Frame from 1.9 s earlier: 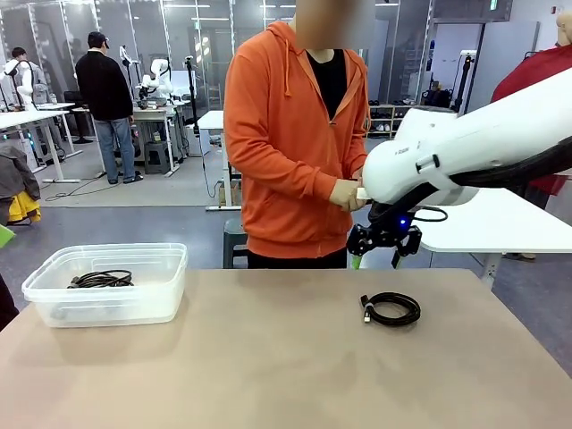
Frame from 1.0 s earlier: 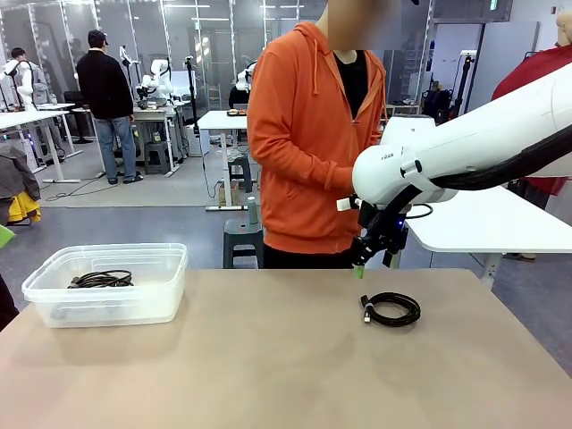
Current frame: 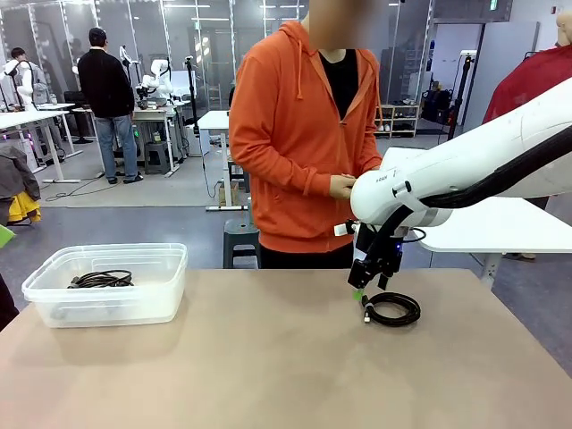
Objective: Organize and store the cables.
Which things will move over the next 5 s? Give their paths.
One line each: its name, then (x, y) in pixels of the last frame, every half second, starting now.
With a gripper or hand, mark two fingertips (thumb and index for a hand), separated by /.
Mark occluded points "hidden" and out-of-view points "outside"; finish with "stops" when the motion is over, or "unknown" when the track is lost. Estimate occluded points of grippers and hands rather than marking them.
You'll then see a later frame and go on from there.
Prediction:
coiled black cable: (391, 309) (391, 309) (391, 309) (391, 309) (387, 307) (382, 302) (379, 273) (375, 275) (332, 305) (288, 335) (273, 349)
coiled black cable: hidden (348, 189) (354, 190) (365, 175) (370, 147) hidden hidden (390, 238) (400, 278) (410, 317) (414, 328)
hand on the left: (357, 180)/(359, 189) (348, 186)/(350, 196) (352, 190)/(352, 200) (363, 173)/(363, 183) (369, 154)/(369, 164) (372, 171)/(370, 181) outside (272, 251)/(266, 256) (255, 247)/(250, 254) (238, 244)/(235, 252) outside
hand on the right: (367, 176)/(368, 188) (357, 183)/(359, 192) (357, 185)/(361, 195) (368, 170)/(370, 180) (377, 152)/(376, 163) (378, 169)/(379, 180) outside (388, 229)/(399, 240) (403, 268)/(419, 282) (418, 307)/(440, 324) outside
robot's right gripper: (383, 288)/(358, 298) (380, 295)/(351, 300) (378, 301)/(348, 306) (378, 308)/(352, 312) (369, 308)/(359, 310) (365, 308)/(360, 309) (359, 282)/(353, 284) (352, 285)/(345, 287) (312, 317)/(305, 321) (263, 351)/(255, 354) (241, 364)/(232, 366)

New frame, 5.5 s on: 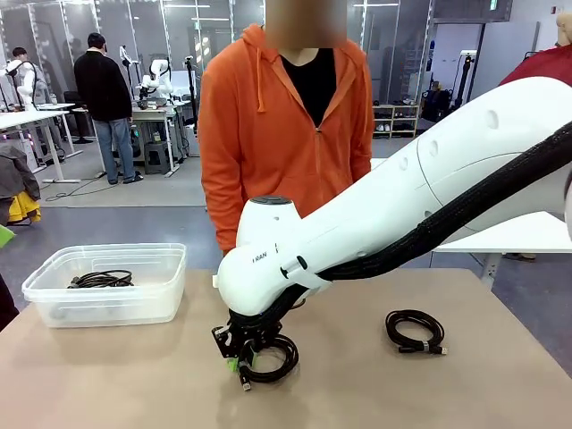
hand on the left: outside outside (248, 274)/(243, 282) (253, 251)/(248, 257) (267, 250)/(265, 256) (245, 252)/(243, 258) (232, 252)/(229, 260) (219, 253)/(215, 262) (225, 252)/(221, 261) (230, 251)/(227, 259) (235, 250)/(231, 258)
hand on the right: outside outside outside outside (359, 253)/(361, 260) (351, 256)/(352, 263) (319, 258)/(319, 265) (286, 260)/(286, 267) (302, 259)/(303, 267) (318, 259)/(319, 266) (329, 258)/(331, 265)
robot's left gripper: (4, 241)/outside (4, 241)/outside (4, 241)/outside (47, 243)/(7, 236) (101, 257)/(51, 259) (163, 262)/(111, 275) (183, 268)/(132, 280) (214, 288)/(161, 305) (241, 322)/(192, 337) (253, 343)/(208, 355) (261, 354)/(218, 367)
robot's right gripper: (257, 361)/(222, 369) (257, 344)/(221, 350) (285, 317)/(246, 326) (329, 291)/(299, 308) (397, 275)/(375, 294) (483, 275)/(476, 301) (496, 281)/(494, 310) stops

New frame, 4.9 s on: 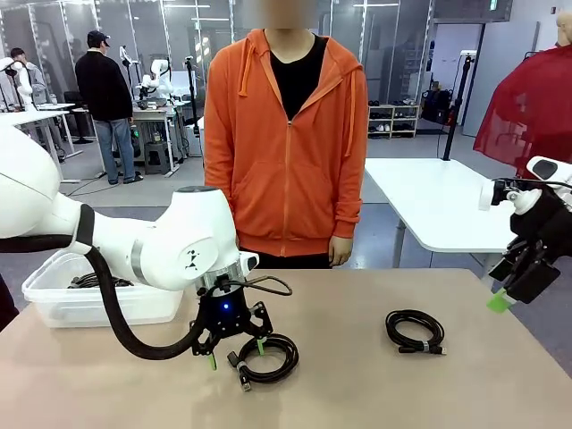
coiled black cable: (265, 359) (265, 359) (265, 359) (251, 341) (236, 322) (228, 304) (224, 286) (178, 250) (138, 237) (139, 250) (147, 263)
robot's left gripper: (260, 352)/(217, 365) (261, 362)/(223, 373) (242, 370)/(235, 372) (243, 369)/(234, 371) (220, 344)/(210, 344) (202, 300)/(193, 299) (205, 300)/(196, 299) (158, 240)/(150, 239) (117, 235)/(109, 234) (122, 246)/(114, 246) (129, 266)/(122, 266)

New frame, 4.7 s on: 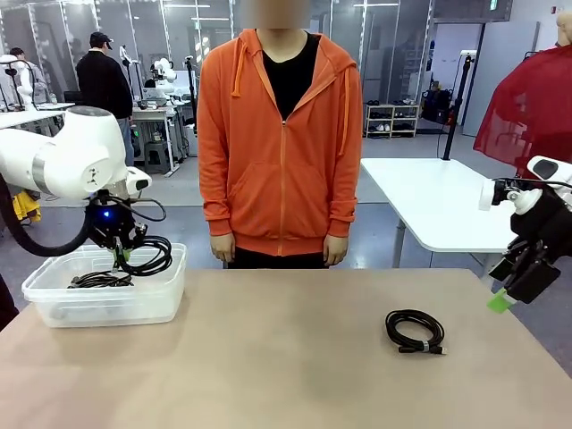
coiled black cable: (143, 256) (149, 268) (150, 280) stops
robot's left gripper: (125, 256)/(118, 255) (135, 272)/(125, 272) (144, 274)/(121, 275) (149, 265)/(114, 266) (149, 265)/(113, 267) (149, 266)/(114, 267) (149, 265)/(114, 266) (133, 252)/(97, 250) (107, 272)/(74, 263) (78, 293)/(52, 274) (78, 296)/(52, 278)
robot's right gripper: (496, 279)/(494, 308) (496, 279)/(494, 308) (496, 279)/(494, 308) (496, 279)/(494, 308) (496, 279)/(494, 308) (496, 279)/(494, 308) (496, 279)/(494, 308) (496, 279)/(494, 308) (478, 282)/(491, 318) (435, 307)/(463, 344) (435, 307)/(462, 344)

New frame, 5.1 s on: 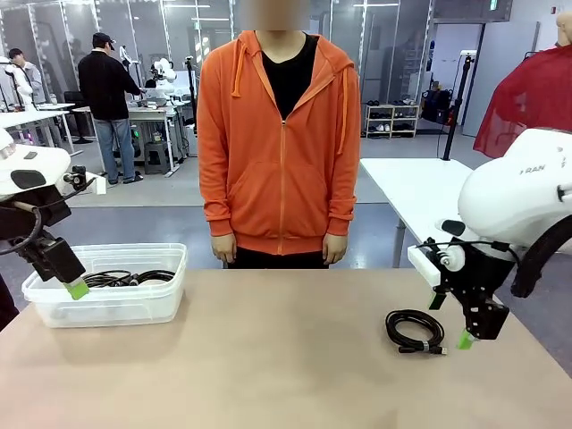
coiled black cable: (416, 332) (416, 332) (416, 332) (416, 332) (416, 331) (418, 326) (424, 310) (420, 283) (379, 284) (298, 301) (278, 319)
robot's right gripper: (435, 310)/(462, 347) (428, 332)/(450, 366) (422, 333)/(439, 367) (420, 347)/(428, 365) (427, 351)/(429, 355) (426, 346)/(429, 352) (435, 327)/(438, 333) (436, 301)/(440, 307) (385, 303)/(388, 309) (306, 318)/(308, 324) (280, 337)/(280, 343)

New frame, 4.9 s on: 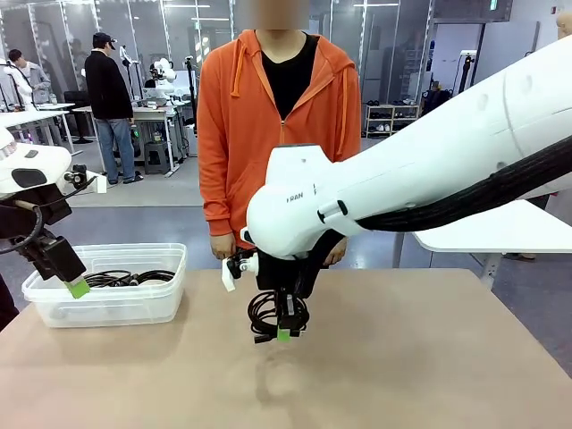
coiled black cable: (279, 315) (273, 335) (273, 349) stops
robot's left gripper: (79, 294)/(53, 276) (79, 294)/(53, 276) (79, 294)/(53, 276) (79, 294)/(53, 276) (79, 294)/(53, 276) (79, 293)/(53, 275) (79, 293)/(53, 275) (79, 293)/(53, 275) (79, 298)/(59, 276) (75, 303)/(83, 263) (151, 291)/(159, 254)
robot's right gripper: (281, 333)/(282, 339) (276, 354)/(276, 359) (273, 347)/(275, 375) (272, 343)/(274, 373) (288, 310)/(288, 341) (379, 239)/(375, 268) (470, 230)/(462, 258) (511, 244)/(502, 272) stops

